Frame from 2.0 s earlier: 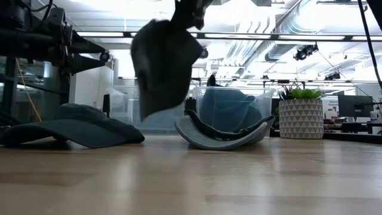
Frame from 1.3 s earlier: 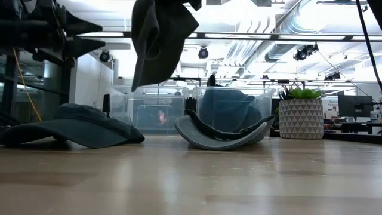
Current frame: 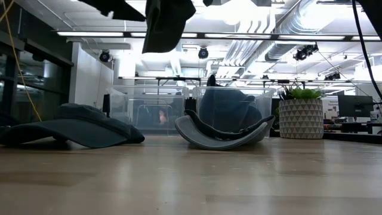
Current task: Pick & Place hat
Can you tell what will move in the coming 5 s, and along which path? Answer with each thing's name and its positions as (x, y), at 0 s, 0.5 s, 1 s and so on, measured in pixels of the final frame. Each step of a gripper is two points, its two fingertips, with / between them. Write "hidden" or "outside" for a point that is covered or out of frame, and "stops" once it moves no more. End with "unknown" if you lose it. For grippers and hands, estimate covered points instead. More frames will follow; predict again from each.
robot's left gripper: (143, 17)/(145, 19) (149, 19)/(158, 22) (147, 20)/(160, 24) (138, 8)/(152, 14) (130, 12)/(146, 17) (131, 17)/(148, 17) (140, 20)/(156, 14) (142, 25)/(157, 18) (146, 25)/(152, 21) (149, 23)/(149, 23) (147, 23)/(147, 23)

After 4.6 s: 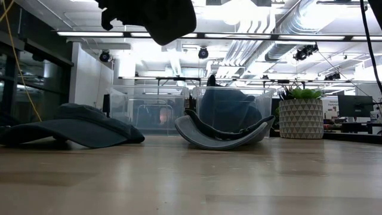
dark gray baseball cap: (164, 6) (162, 7) (160, 9) (158, 19) (157, 38) (156, 56) (154, 77) (152, 91) (151, 96) (151, 100) (150, 103)
robot's left gripper: (149, 23)/(149, 23) (147, 23)/(147, 23) (146, 23)/(146, 23) (146, 31)/(146, 31) (139, 46)/(139, 46) (141, 60)/(141, 60) (141, 79)/(141, 79) (139, 91)/(139, 91) (138, 99)/(138, 99) (137, 100)/(137, 100) (133, 101)/(139, 99)

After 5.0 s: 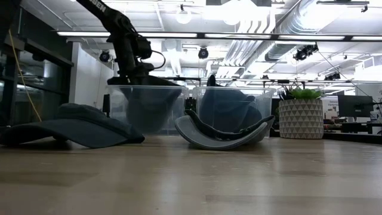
robot's left gripper: (133, 101)/(139, 99) (130, 83)/(137, 82) (115, 61)/(121, 59) (109, 32)/(116, 28) (84, 62)/(92, 56) (61, 79)/(66, 69) (36, 74)/(29, 60) (32, 101)/(13, 104) (43, 127)/(27, 142) (48, 115)/(37, 130) (53, 115)/(43, 130)
robot's right gripper: outside outside outside/(238, 1) outside outside outside outside outside stops

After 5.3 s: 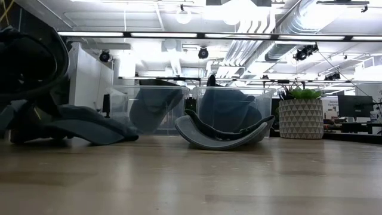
robot's left gripper: (54, 117)/(45, 132) (51, 123)/(49, 126) (42, 113)/(42, 113) (68, 57)/(68, 57) (74, 36)/(74, 36) (54, 51)/(54, 51) (46, 68)/(46, 68) stops
robot's right gripper: outside outside outside outside outside outside/(183, 5) (105, 24)/(107, 35) (84, 91)/(92, 95) (82, 103)/(92, 103) (80, 115)/(91, 116) (85, 128)/(93, 129)

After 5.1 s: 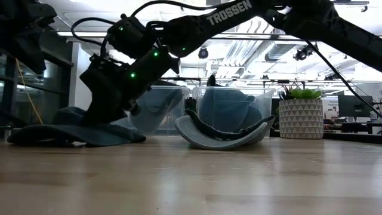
dark teal baseball cap: (76, 128) (90, 127) (119, 91) (167, 59) (206, 35) (203, 40) (197, 40) (195, 38) (192, 35) (190, 28) (191, 25)
robot's left gripper: (45, 68)/(45, 68) (42, 68)/(42, 68) (48, 66)/(48, 66) (65, 56)/(65, 56) (89, 39)/(89, 39) (134, 38)/(134, 38) (153, 49)/(158, 51) (158, 37)/(163, 45) (165, 29)/(169, 37) (171, 31)/(174, 39) (174, 29)/(176, 35)
robot's right gripper: (86, 128)/(92, 129) (95, 121)/(95, 121) (121, 79)/(121, 79) (155, 29)/(155, 29) (202, 28)/(202, 28) (200, 34)/(200, 34) (194, 29)/(194, 29) (193, 28)/(193, 28) (189, 25)/(189, 25) (183, 15)/(183, 15) (183, 9)/(183, 9)

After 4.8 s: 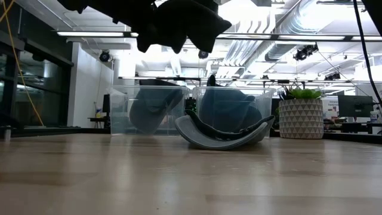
dark teal baseball cap: (191, 24) (191, 26) (191, 28) (191, 30) (190, 46) (187, 68) (181, 109) (179, 119) stops
robot's left gripper: (172, 30)/(175, 38) (175, 29)/(176, 31) (174, 29)/(174, 29) (173, 30)/(173, 30) (174, 31)/(174, 31) (176, 20)/(176, 20) (178, 31)/(178, 31) (163, 48)/(163, 48) (146, 78)/(146, 78) (132, 98)/(132, 98) (134, 110)/(134, 110)
robot's right gripper: (183, 10)/(183, 10) (185, 13)/(185, 13) (185, 13)/(185, 14) (184, 1)/(185, 11) outside outside/(219, 1) (199, 25)/(199, 31) (212, 54)/(211, 61) (206, 89)/(208, 92) (210, 108)/(214, 108) (210, 97)/(213, 100)

